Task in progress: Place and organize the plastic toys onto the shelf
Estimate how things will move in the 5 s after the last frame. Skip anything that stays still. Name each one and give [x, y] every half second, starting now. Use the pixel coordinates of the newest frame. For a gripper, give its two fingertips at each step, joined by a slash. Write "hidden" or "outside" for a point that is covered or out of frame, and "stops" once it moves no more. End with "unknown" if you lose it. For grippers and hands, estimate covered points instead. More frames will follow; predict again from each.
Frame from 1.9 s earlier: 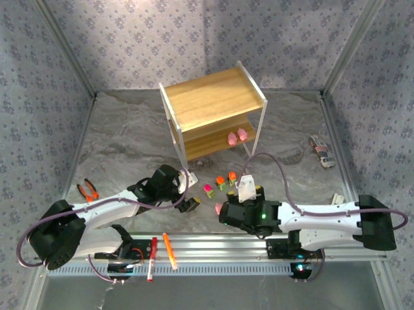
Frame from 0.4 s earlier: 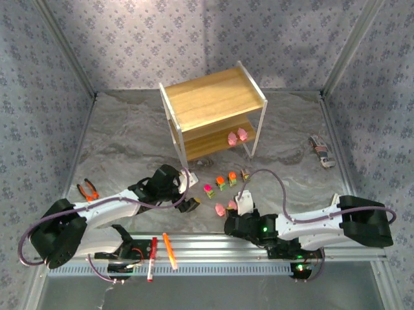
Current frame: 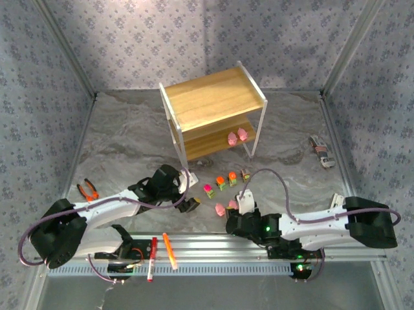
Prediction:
pink toy pig: [232, 205] [232, 205] [232, 205] [232, 205] [232, 205] [232, 205] [232, 205] hidden hidden [235, 188] [231, 165]
robot's right gripper: [230, 207]/[244, 204] [229, 210]/[242, 206] [227, 209]/[239, 205] [227, 208]/[237, 205] [230, 210]/[240, 207] [229, 210]/[239, 207] [229, 209]/[238, 205] [229, 207]/[235, 205] [231, 206]/[236, 204] [232, 195]/[237, 193] [231, 173]/[236, 172]

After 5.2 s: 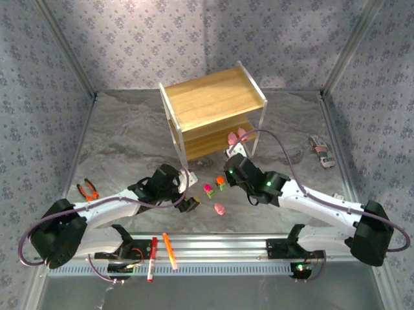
pink toy pig: [229, 156] [225, 146] [222, 138] [221, 136] [221, 137] [220, 139] hidden hidden hidden hidden hidden
robot's right gripper: [228, 166]/[233, 165] [222, 155]/[227, 153] [220, 148]/[225, 147] [219, 144]/[225, 142] [219, 142]/[225, 140] [218, 142]/[223, 140] [217, 142]/[222, 140] [216, 143]/[224, 140] [215, 143]/[225, 139] [215, 143]/[225, 139] [218, 147]/[229, 143]

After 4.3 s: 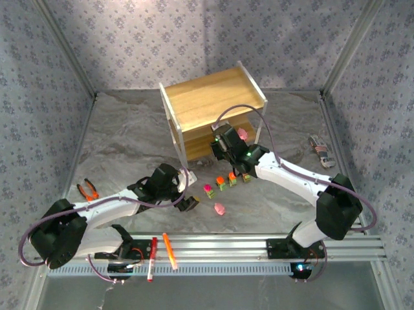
robot's right gripper: [215, 143]/[225, 140] [216, 143]/[227, 139] [222, 155]/[234, 150] [227, 180]/[239, 174] [226, 200]/[240, 191] [222, 211]/[236, 202] [217, 215]/[231, 206] [216, 215]/[231, 206] [214, 211]/[229, 204] [211, 212]/[226, 205] [214, 213]/[227, 207]

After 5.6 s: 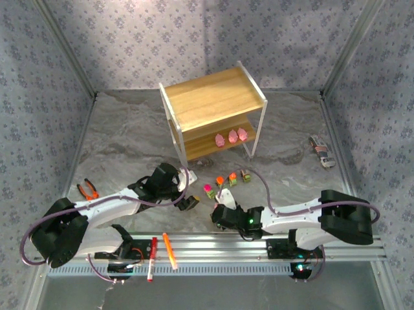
pink toy pig: [219, 209] [219, 209] [219, 209] [219, 209] [223, 203] [226, 189] [221, 167] [216, 155] hidden hidden hidden
robot's right gripper: [215, 213]/[226, 208] [216, 213]/[226, 208] [217, 213]/[226, 208] [218, 212]/[223, 209] [220, 209]/[225, 207] [226, 194]/[231, 192] [219, 172]/[225, 170] [211, 159]/[217, 158] [203, 151]/[209, 150] [202, 145]/[208, 144] [202, 144]/[208, 143]

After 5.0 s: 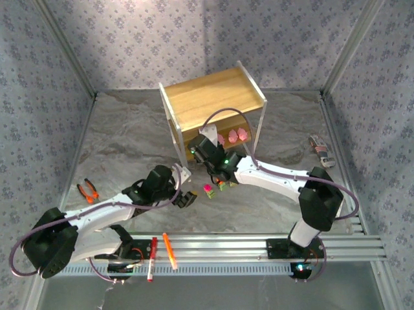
robot's left gripper: [179, 177]/[195, 193] [184, 179]/[197, 196] [184, 179]/[197, 197] [185, 180]/[197, 198] [189, 183]/[201, 202] [196, 182]/[209, 200] [200, 178]/[214, 196] [201, 176]/[215, 194] stops
robot's right gripper: [202, 144]/[208, 143] [202, 145]/[208, 144] [200, 146]/[211, 145] [200, 147]/[213, 145] [215, 160]/[231, 157] [237, 173]/[255, 171] [248, 182]/[263, 181] [249, 182]/[260, 181] [244, 176]/[253, 175] [242, 171]/[251, 170] [241, 173]/[251, 172]

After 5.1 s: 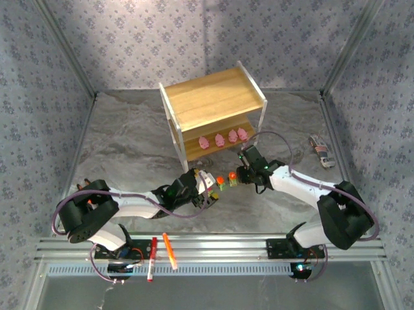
robot's right gripper: [242, 174]/[251, 172] [242, 176]/[251, 174] [242, 175]/[250, 174] [240, 174]/[249, 173] [239, 172]/[248, 170] [241, 172]/[247, 171] [244, 170]/[249, 169] [250, 166]/[256, 165] [255, 142]/[261, 141] [251, 114]/[258, 111] [241, 86]/[248, 84]

